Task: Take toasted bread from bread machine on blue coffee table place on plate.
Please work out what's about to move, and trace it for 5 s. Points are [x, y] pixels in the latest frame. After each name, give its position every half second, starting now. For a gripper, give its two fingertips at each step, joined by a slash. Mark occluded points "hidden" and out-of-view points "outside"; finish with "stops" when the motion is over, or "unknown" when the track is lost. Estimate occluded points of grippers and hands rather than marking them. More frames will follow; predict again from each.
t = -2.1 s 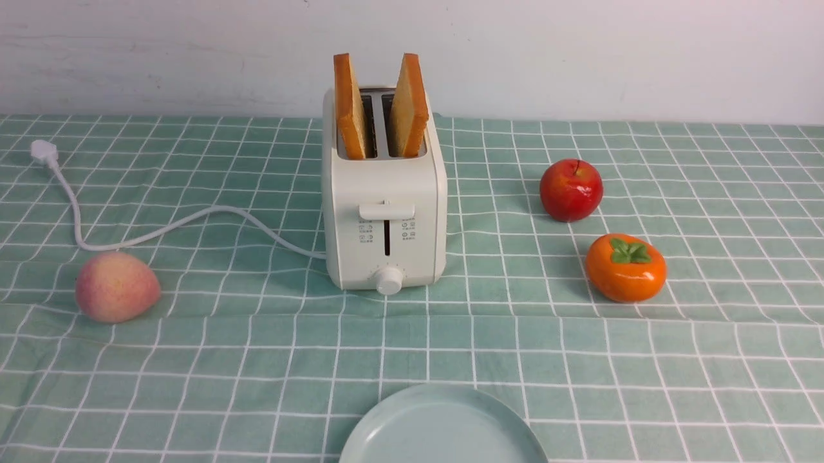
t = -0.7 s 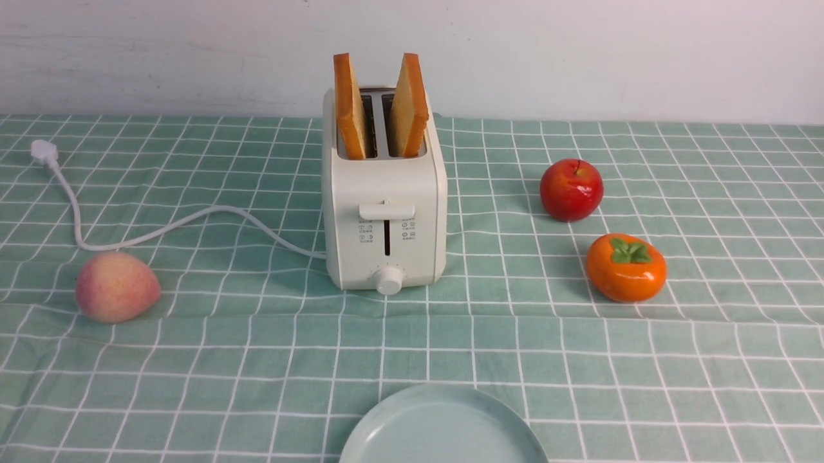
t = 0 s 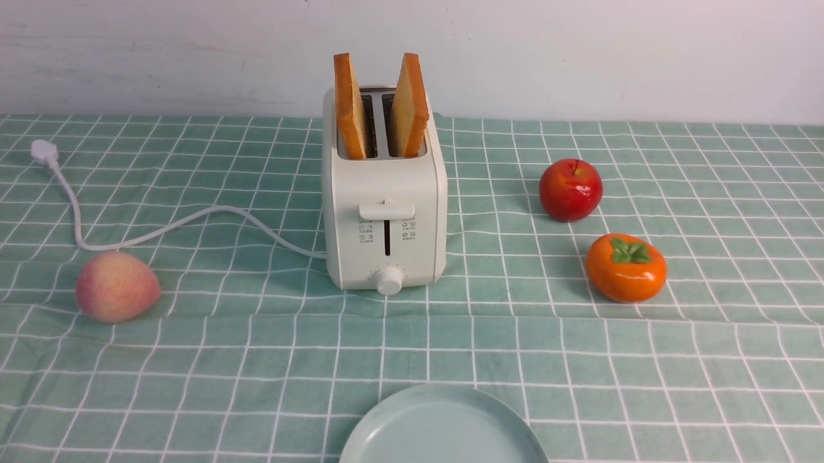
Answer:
robot's left gripper: outside outside outside outside outside outside/[11, 208] [192, 311]/[216, 295] [273, 339]/[295, 334] [275, 347]/[297, 342] stops
robot's right gripper: outside outside outside outside outside [599, 111]/[623, 106] [448, 60]/[482, 68] [413, 93]/[447, 104] [407, 106]/[428, 115] [424, 36]/[424, 36] outside

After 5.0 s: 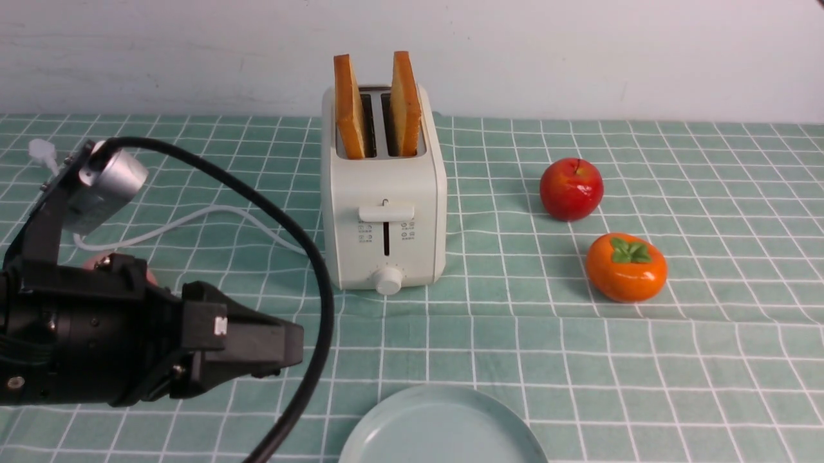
toast slice: [404, 112] [404, 112] [404, 112] hidden [469, 401] [450, 416] [436, 435] [443, 442] stops
toast slice: [349, 113] [349, 113] [349, 113] [349, 113] [349, 113] [349, 113] [349, 113] [349, 113] [364, 137] [400, 198] [437, 258]
robot's left gripper: [275, 350]/[298, 346] [277, 360]/[300, 356] [278, 364]/[301, 360] [280, 362]/[303, 358] [282, 362]/[304, 357] [289, 354]/[310, 348] [288, 294]/[309, 286] [261, 59]/[303, 39] [317, 103]/[369, 90] [341, 86]/[351, 83] [388, 120]/[399, 119]
robot's right gripper: outside [402, 53]/[457, 46] [387, 119]/[432, 112] outside [625, 243]/[641, 240] [457, 422]/[468, 424] [508, 365]/[548, 364] [618, 266]/[666, 247] [649, 316]/[703, 284] [647, 318]/[701, 285] [649, 296]/[705, 263]

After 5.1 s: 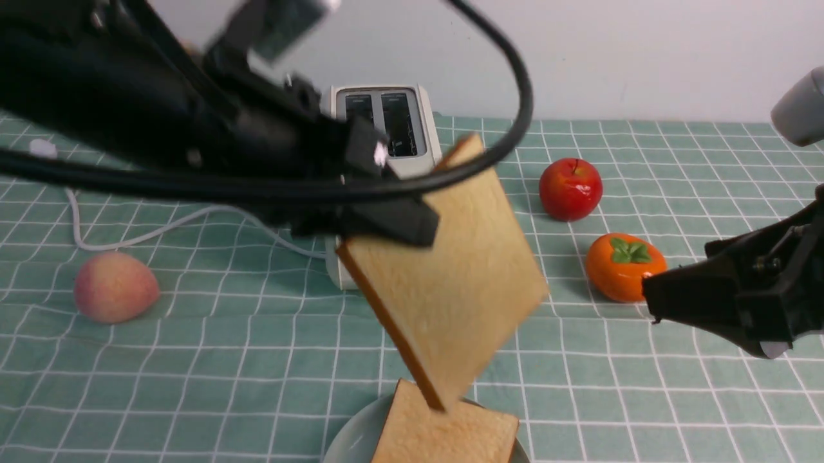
toast slice: [444, 270] [431, 386] [418, 403] [411, 414] stops
robot's left gripper: [417, 224]/[428, 222] [409, 380]/[418, 375] [356, 331]/[414, 320] [186, 434]/[223, 439] outside outside outside outside outside stops
robot's right gripper: [649, 296]/[705, 263] [649, 298]/[705, 265] [641, 308]/[695, 277] outside outside outside outside outside outside outside outside

